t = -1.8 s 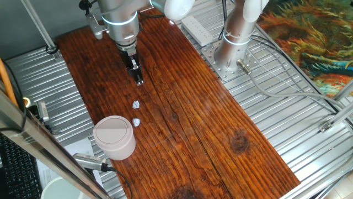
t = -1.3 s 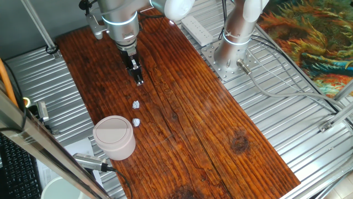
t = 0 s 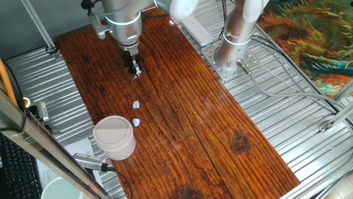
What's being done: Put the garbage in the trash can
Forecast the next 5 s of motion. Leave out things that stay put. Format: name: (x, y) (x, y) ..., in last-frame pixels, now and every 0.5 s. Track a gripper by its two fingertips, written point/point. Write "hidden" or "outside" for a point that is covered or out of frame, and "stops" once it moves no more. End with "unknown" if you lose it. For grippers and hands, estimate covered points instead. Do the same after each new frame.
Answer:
gripper: (135, 78)/(133, 75) (133, 78)/(133, 78) (131, 84)/(131, 84) (127, 91)/(127, 91) (127, 96)/(127, 96) (126, 98)/(126, 98) (127, 99)/(127, 99) (127, 99)/(127, 99) (127, 98)/(127, 98) (128, 101)/(125, 97) (132, 105)/(127, 100)

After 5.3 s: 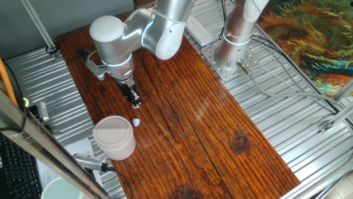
crumpled white paper ball: (136, 104) (136, 104) (136, 104) (136, 104) (136, 103) (136, 103) (133, 103) (126, 102) (119, 98) (119, 97) (117, 99)
gripper: (135, 105)/(129, 100) (136, 107)/(131, 102) (136, 108)/(131, 103) (136, 107)/(133, 104) (135, 106)/(133, 104) (136, 104)/(133, 102) (131, 105)/(129, 103) (121, 102)/(119, 99) (118, 97)/(115, 95) (118, 97)/(115, 95) (116, 95)/(113, 93)

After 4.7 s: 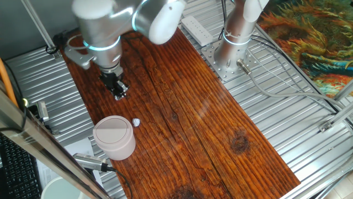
crumpled white paper ball: (119, 97) (115, 101) (112, 106) (109, 111) (111, 117) hidden hidden hidden hidden hidden hidden
gripper: (118, 97)/(115, 95) (114, 96)/(111, 94) (107, 103)/(104, 100) (109, 111)/(106, 109) (112, 119)/(109, 116) (111, 124)/(108, 121) (112, 124)/(109, 122) (114, 125)/(107, 120) (113, 120)/(105, 114) (112, 110)/(104, 105) (124, 98)/(116, 94)

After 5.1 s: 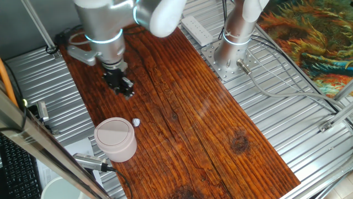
crumpled white paper ball: (136, 122) (136, 122) (136, 122) (136, 122) (136, 122) (136, 122) (136, 122) (136, 122) (135, 122) (133, 118) (130, 110)
gripper: (127, 97)/(119, 94) (138, 104)/(130, 100) (139, 109)/(132, 105) (141, 114)/(134, 110) (140, 118)/(133, 113) (137, 122)/(130, 117) (138, 124)/(131, 119) (138, 123)/(131, 119) (136, 123)/(133, 120) (133, 116)/(131, 116) (129, 106)/(127, 105)

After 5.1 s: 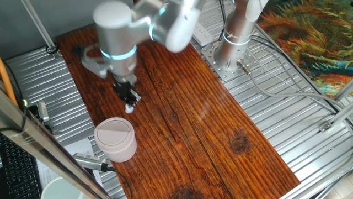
crumpled white paper ball: (129, 108) (119, 103) (114, 110) (112, 116) (111, 122) (112, 123) hidden hidden hidden hidden hidden
gripper: (128, 104)/(126, 103) (118, 101)/(116, 100) (113, 107)/(111, 106) (111, 111)/(110, 110) (111, 118)/(109, 117) (112, 121)/(111, 120) (111, 123)/(110, 122) (114, 123)/(108, 119) (114, 119)/(103, 111) (108, 106)/(101, 101) (106, 86)/(106, 86)

